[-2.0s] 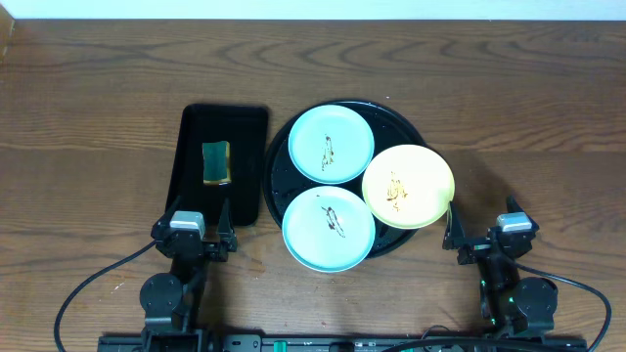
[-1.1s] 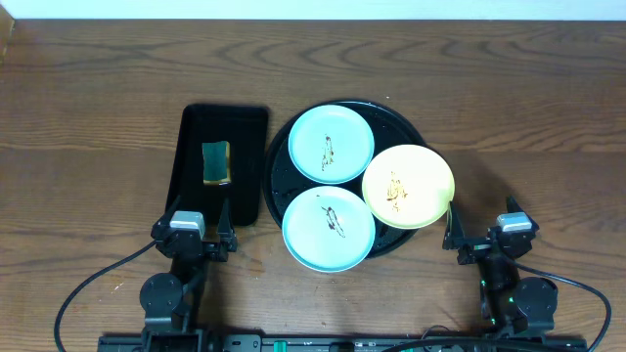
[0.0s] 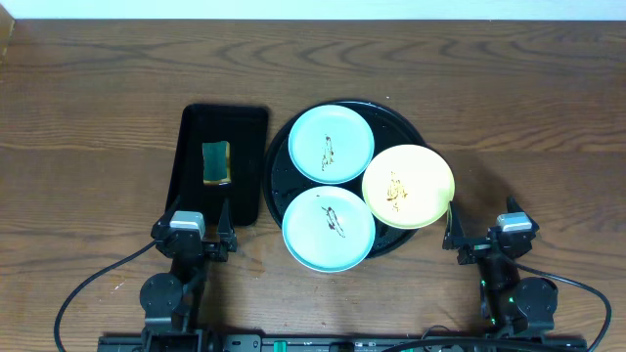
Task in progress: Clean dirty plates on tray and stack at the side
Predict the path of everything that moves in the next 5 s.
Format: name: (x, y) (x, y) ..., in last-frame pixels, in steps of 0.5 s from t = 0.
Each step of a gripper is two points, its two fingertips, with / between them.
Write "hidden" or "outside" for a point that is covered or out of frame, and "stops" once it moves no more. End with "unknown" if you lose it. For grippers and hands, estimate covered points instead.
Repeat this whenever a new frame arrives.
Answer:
robot's left gripper: (193, 196)/(235, 203) (190, 200)/(231, 204) (192, 204)/(232, 204) (187, 193)/(229, 190) (188, 167)/(229, 165) (199, 148)/(233, 147) (209, 163)/(238, 163) (221, 166)/(228, 166) (224, 166)/(226, 166) (227, 159)/(229, 158) (227, 159)/(229, 159)
robot's right gripper: (451, 203)/(504, 198) (459, 201)/(513, 201) (460, 201)/(512, 205) (448, 189)/(498, 188) (444, 175)/(494, 173) (445, 172)/(496, 172) (446, 172)/(496, 172) (446, 172)/(496, 172) (451, 173)/(501, 176) (449, 180)/(475, 183) (440, 184)/(453, 186)

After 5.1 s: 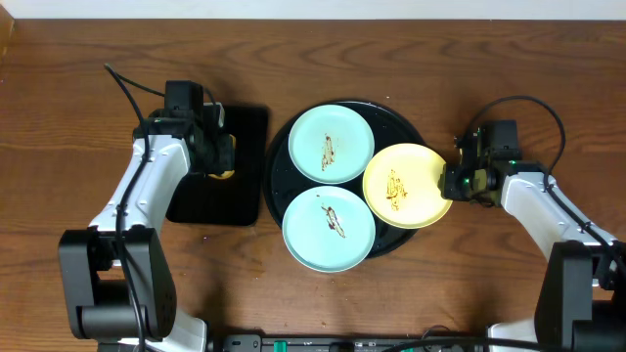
green and yellow sponge: (222, 156) (222, 157) (222, 157) (206, 107) (216, 127) (226, 148) (283, 140) (374, 152) (412, 195) (391, 178) (402, 161)
robot's left gripper: (227, 160)/(229, 160) (227, 161)/(229, 161) (227, 159)/(229, 158) (211, 116)/(213, 116) (211, 121)/(213, 121) (230, 150)/(232, 150) (286, 131)/(287, 131) (383, 169)/(385, 170) (412, 209)/(413, 210) (377, 176)/(379, 176) (404, 175)/(405, 176)

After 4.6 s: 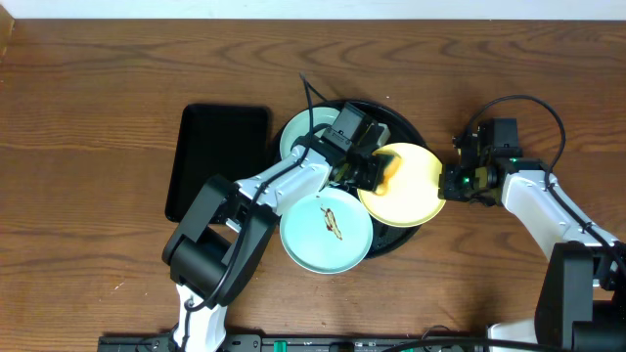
green and yellow sponge: (385, 173) (408, 157) (396, 165) (375, 176) (343, 167) (289, 149) (238, 135) (227, 136) stops
yellow plate: (402, 185) (402, 186) (401, 188) (401, 191) (407, 184) (418, 168) (419, 152) (418, 146) (449, 145) (522, 154) (524, 169)
robot's left gripper: (387, 182)/(388, 182) (406, 166)/(408, 167) (392, 173)/(394, 173) (368, 188)/(369, 189) (358, 176)/(360, 176) (287, 150)/(289, 150) (234, 139)/(236, 139) stops
robot's right gripper: (444, 186)/(444, 186) (444, 187)/(444, 187) (443, 187)/(443, 187) (444, 190)/(444, 190) (451, 182)/(451, 182) (468, 160)/(468, 160) (464, 143)/(464, 143) (455, 133)/(455, 133) (491, 137)/(491, 137) (572, 171)/(572, 171) (562, 179)/(575, 190)

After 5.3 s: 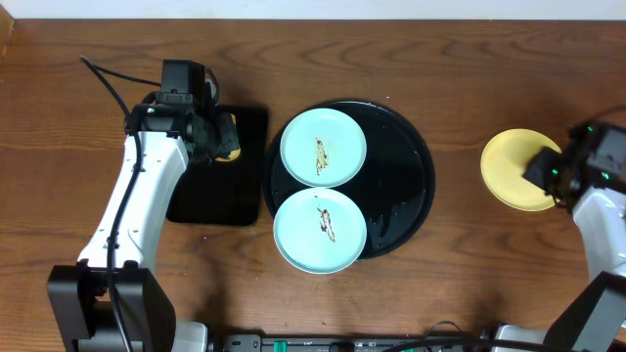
green and yellow sponge: (227, 138) (227, 139) (228, 140) (259, 144) (301, 149) (326, 153) (316, 154) (306, 151) (288, 131) (269, 136) (330, 151)
light blue plate: (323, 148) (323, 148) (323, 148) (324, 153) (325, 160) (326, 165) (327, 164) (328, 164) (334, 165) (352, 157) (343, 170)
light blue plate: (320, 231) (320, 231) (320, 231) (328, 248) (338, 272) (345, 287) stops
robot's left gripper: (231, 142)/(232, 141) (231, 142)/(232, 141) (231, 143)/(233, 143) (263, 132)/(265, 132) (323, 154)/(325, 154) (338, 169)/(339, 169) (335, 180)/(336, 181) (309, 159)/(311, 159) (278, 140)/(280, 140) (275, 137)/(277, 137) (332, 159)/(333, 159)
robot's right gripper: (526, 160)/(543, 170) (420, 129)/(442, 127) (366, 148)/(385, 146) (360, 158)/(363, 158) (362, 159)/(362, 159) (365, 160)/(365, 160) (366, 162)/(366, 162) (368, 164)/(368, 164) (378, 160)/(378, 160) (395, 148)/(395, 148) (384, 160)/(384, 160)

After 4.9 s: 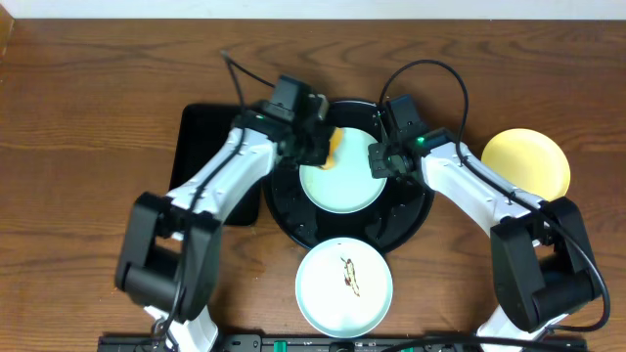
green and yellow sponge: (330, 148) (319, 158) (285, 147) (249, 143) (230, 154) (222, 152) (217, 167) (215, 173) stops
light blue plate: (343, 170) (343, 171) (343, 173) (343, 172) (343, 172) (343, 169) (376, 145) (407, 133) (423, 125) (425, 120) (419, 123)
robot's left gripper: (331, 155)/(332, 155) (315, 163)/(317, 163) (287, 145)/(289, 145) (242, 137)/(243, 137) (225, 161)/(226, 160) (224, 154)/(226, 153) (219, 170)/(221, 169) stops
robot's right gripper: (384, 160)/(384, 160) (384, 161)/(384, 161) (385, 163)/(385, 163) (385, 163)/(385, 163) (385, 163)/(385, 163) (384, 156)/(384, 156) (416, 127)/(416, 127) (475, 115)/(475, 115) (457, 102)/(457, 102) (462, 101)/(462, 101) (459, 107)/(459, 107)

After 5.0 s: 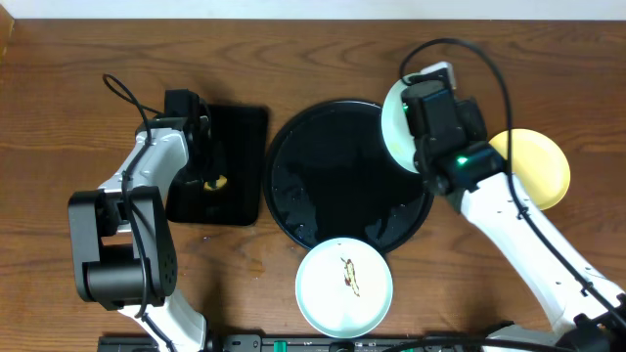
light blue plate: (419, 123) (503, 126) (533, 147) (520, 163) stops
light blue plate: (344, 287) (344, 287) (344, 287) (344, 287) (344, 286) (341, 276) (338, 267) (338, 245) (341, 205) stops
robot's right gripper: (459, 107)/(459, 107) (556, 134)/(556, 134) (582, 164)/(582, 164) (562, 178)/(570, 183) (477, 153)/(497, 160) (374, 215)/(391, 207) (368, 248)/(374, 243) (367, 218)/(367, 218) (369, 180)/(384, 174) (375, 227)/(395, 224) (377, 230)/(388, 230)

